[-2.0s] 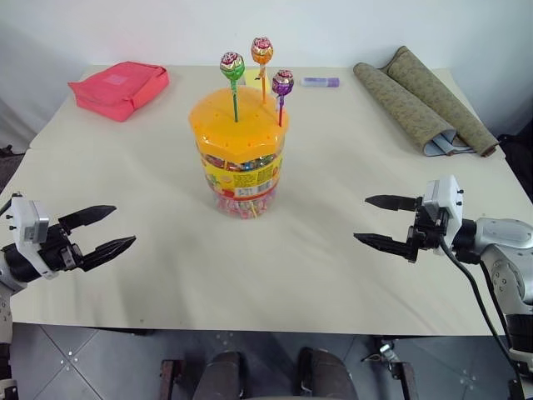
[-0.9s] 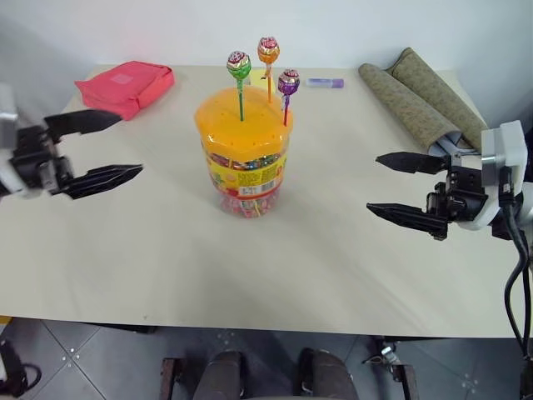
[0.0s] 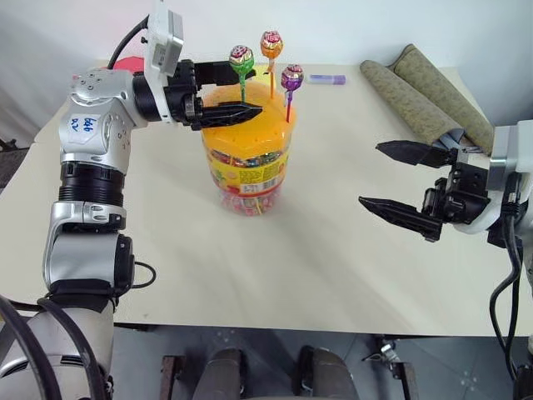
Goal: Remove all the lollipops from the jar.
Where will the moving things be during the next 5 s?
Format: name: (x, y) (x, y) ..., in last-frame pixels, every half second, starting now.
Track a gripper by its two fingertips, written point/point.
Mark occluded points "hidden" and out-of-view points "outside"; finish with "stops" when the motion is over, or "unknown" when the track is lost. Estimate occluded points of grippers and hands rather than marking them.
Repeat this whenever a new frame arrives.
green lollipop: (242, 76) (242, 70) (208, 10) (115, 141) (101, 211) (126, 205) (129, 202) (124, 205) (118, 208) (111, 212) (109, 213)
purple lollipop: (291, 89) (294, 85) (284, 87) (287, 87) (290, 87) (290, 87) (286, 86) (279, 86) (272, 85) (261, 84) (258, 84)
orange lollipop: (272, 60) (276, 57) (265, 60) (268, 59) (272, 58) (271, 58) (268, 58) (260, 57) (252, 57) (243, 56) (239, 58)
left gripper: (256, 72)/(263, 109) (260, 88)/(261, 94) (226, 14)/(228, 20) (130, 150)/(132, 153) (111, 217)/(112, 220) (117, 224)/(124, 228) (123, 194)/(130, 208) (131, 152)/(135, 182) (138, 111)/(140, 157) (118, 112)/(126, 155) (112, 114)/(123, 156)
right gripper: (375, 147)/(358, 198) (387, 137)/(367, 191) (384, 126)/(366, 181) (365, 147)/(363, 202) (352, 162)/(357, 215) (357, 158)/(360, 212) (339, 139)/(336, 190) (306, 110)/(294, 154) (272, 82)/(252, 119) (265, 84)/(261, 95) (262, 84)/(261, 89)

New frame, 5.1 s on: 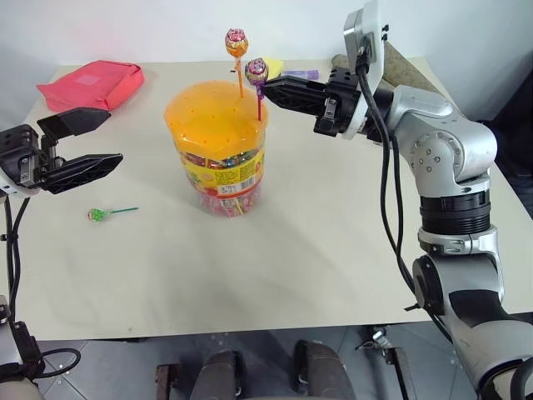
purple lollipop: (257, 84) (312, 73) (368, 166) (369, 210) (364, 210) (359, 211) (355, 210) (352, 210) (354, 210) stops
orange lollipop: (238, 58) (243, 57) (245, 57) (245, 57) (246, 57) (247, 57) (241, 45) (235, 23) (277, 39) (389, 170) (404, 215)
left gripper: (112, 114)/(123, 157) (106, 123)/(115, 165) (95, 142)/(104, 182) (94, 145)/(103, 186) (98, 139)/(108, 180) (102, 134)/(112, 174) (98, 132)/(110, 172) (94, 132)/(107, 173) (91, 132)/(104, 174) (88, 134)/(96, 178) (96, 143)/(98, 184)
right gripper: (261, 84)/(261, 89) (317, 69)/(316, 74) (372, 161)/(371, 164) (360, 187)/(357, 194) (331, 141)/(319, 160) (301, 95)/(282, 125) (259, 50)/(244, 74) (235, 19)/(227, 28) (270, 32)/(268, 33) (380, 169)/(378, 172) (401, 214)/(396, 218)

